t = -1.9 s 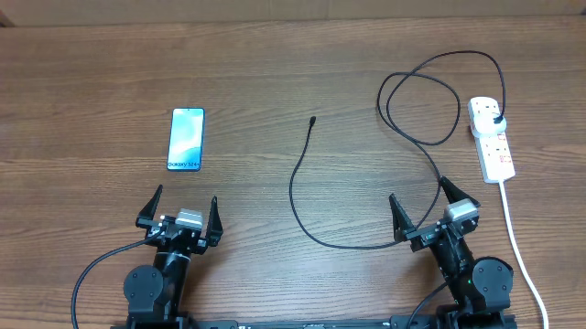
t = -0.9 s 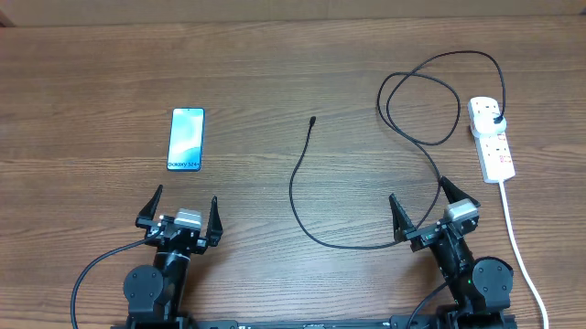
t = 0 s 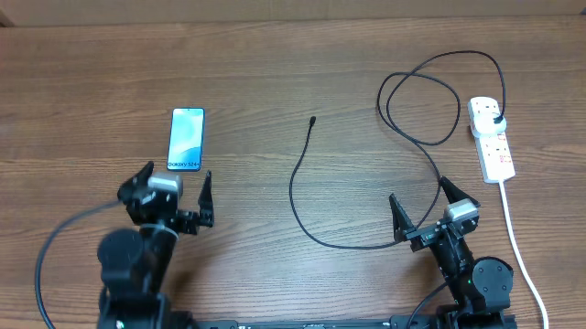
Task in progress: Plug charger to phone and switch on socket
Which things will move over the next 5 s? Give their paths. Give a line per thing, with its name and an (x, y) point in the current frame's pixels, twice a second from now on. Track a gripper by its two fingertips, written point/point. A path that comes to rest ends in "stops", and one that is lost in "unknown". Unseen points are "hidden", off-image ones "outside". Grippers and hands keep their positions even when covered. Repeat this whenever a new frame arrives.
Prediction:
blue-screen Galaxy phone: (186, 139) (186, 139) (186, 139) (186, 139) (186, 139) (186, 139) (186, 139) (191, 145) (197, 154) (212, 155) (225, 154)
robot's left gripper: (154, 165)/(208, 174) (169, 131)/(217, 139) (180, 130)/(224, 130) (180, 129)/(222, 129) (176, 143)/(215, 146) (169, 139)/(208, 141) (171, 138)/(208, 140) (174, 143)/(205, 144) (184, 156)/(213, 152) (210, 156)/(239, 153) (211, 156)/(241, 152)

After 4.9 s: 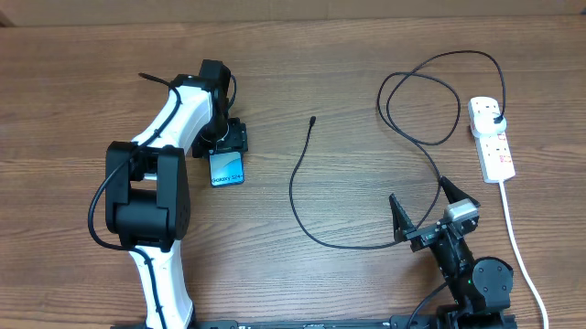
blue-screen Galaxy phone: (224, 154) (225, 153) (223, 152) (223, 154) (227, 164) (249, 159) (268, 158) (273, 155) (277, 148) (282, 141) (285, 137)
robot's left gripper: (212, 156)/(241, 152) (206, 156)/(242, 151) (208, 154)/(240, 149) (208, 156)/(239, 151) (209, 165)/(239, 158) (243, 164)/(270, 150) (265, 164)/(287, 144) (272, 168)/(292, 142) (289, 158)/(301, 125) (285, 152)/(294, 119) (284, 152)/(293, 118)

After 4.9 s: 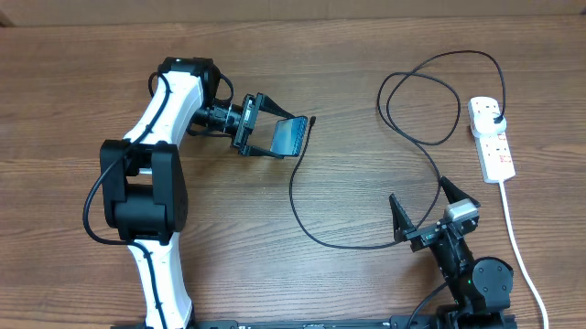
blue-screen Galaxy phone: (285, 137) (285, 136) (279, 142) (264, 152) (268, 160) (281, 167) (291, 171) (298, 173) (304, 174) (306, 171) (310, 164)
robot's left gripper: (284, 152)/(293, 118) (284, 150)/(293, 117) (278, 157)/(288, 126) (258, 167)/(271, 139) (259, 173)/(273, 146) (273, 180)/(288, 154) (290, 185)/(306, 160) (292, 185)/(307, 160) (297, 186)/(312, 161) (297, 185)/(312, 160) (300, 178)/(324, 143)
robot's right gripper: (394, 196)/(440, 178) (396, 194)/(442, 180) (400, 179)/(447, 166) (360, 165)/(391, 154) (328, 161)/(345, 166) (308, 170)/(324, 180) (315, 169)/(325, 177) (318, 171)/(325, 177) (319, 174)/(324, 179) (320, 174)/(320, 174) (325, 165)/(325, 165)

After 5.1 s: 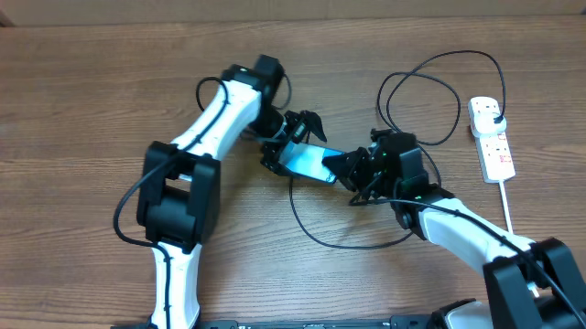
blue-screen Galaxy phone: (312, 162) (337, 128) (345, 87) (342, 63) (331, 61) (323, 65) (315, 68) (306, 75) (270, 83) (239, 87) (241, 91)
robot's left gripper: (299, 174)/(323, 138) (294, 123)/(307, 93) (295, 83)/(317, 66) (293, 69)/(316, 41) (297, 64)/(311, 36) (311, 69)/(322, 50) (309, 67)/(315, 56) (310, 66)/(311, 65) (267, 77)/(268, 77) (245, 86)/(245, 86) (246, 86)/(246, 86)
robot's right gripper: (327, 162)/(327, 162) (358, 134)/(358, 134) (366, 94)/(366, 94) (359, 74)/(359, 74) (335, 81)/(335, 81) (320, 87)/(320, 87) (321, 86)/(321, 86) (322, 84)/(320, 89) (333, 94)/(334, 114) (342, 124)/(358, 143) (311, 136)/(325, 148)

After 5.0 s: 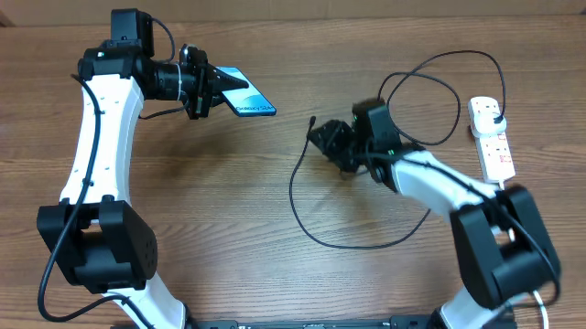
blue-screen Galaxy phone: (241, 91) (243, 93) (243, 93) (245, 94) (247, 95) (248, 96) (248, 98) (248, 99) (248, 101) (248, 102) (255, 86)
black charger cable plug: (312, 122) (312, 122) (312, 122) (312, 122) (312, 122) (313, 122) (318, 123) (324, 124) (330, 125) (342, 123) (337, 126)
robot's left gripper: (246, 86)/(246, 86) (248, 88)/(248, 87) (248, 88)/(248, 88) (251, 89)/(252, 89) (251, 90)/(251, 89) (252, 91)/(252, 90) (255, 93)/(255, 93) (254, 93)/(255, 93) (251, 95)/(251, 95) (253, 98)/(253, 98) (267, 71)/(267, 71)
robot's right gripper: (310, 133)/(324, 146) (314, 115)/(321, 128) (314, 120)/(319, 134) (314, 120)/(318, 132) (314, 120)/(317, 130) (310, 122)/(313, 131) (311, 124)/(312, 127) (322, 130)/(322, 130) (327, 134)/(327, 134) (346, 134)/(346, 134) (338, 143)/(339, 143)

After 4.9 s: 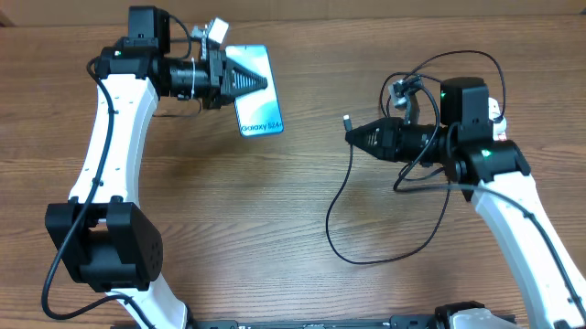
blue-screen Galaxy phone: (255, 90) (256, 67) (259, 59) (261, 53) (269, 52) (274, 51) (272, 48) (271, 48) (272, 48) stops
black charger cable plug: (348, 123) (292, 136) (290, 119) (285, 109) (277, 112) (279, 107) (286, 101) stops
robot's left gripper: (265, 80)/(265, 80) (267, 56)/(267, 56) (267, 46)/(267, 46) (272, 44)/(272, 43) (286, 44)/(286, 44) (285, 42)/(285, 42) (282, 38)/(282, 38) (282, 38)/(282, 38) (283, 39)/(283, 39) (285, 40)/(285, 39) (287, 41)/(287, 40)
robot's right gripper: (347, 139)/(347, 139) (295, 150)/(295, 150) (290, 132)/(290, 132) (286, 126)/(286, 126) (279, 129)/(279, 129) (279, 125)/(279, 125) (287, 118)/(287, 118) stops

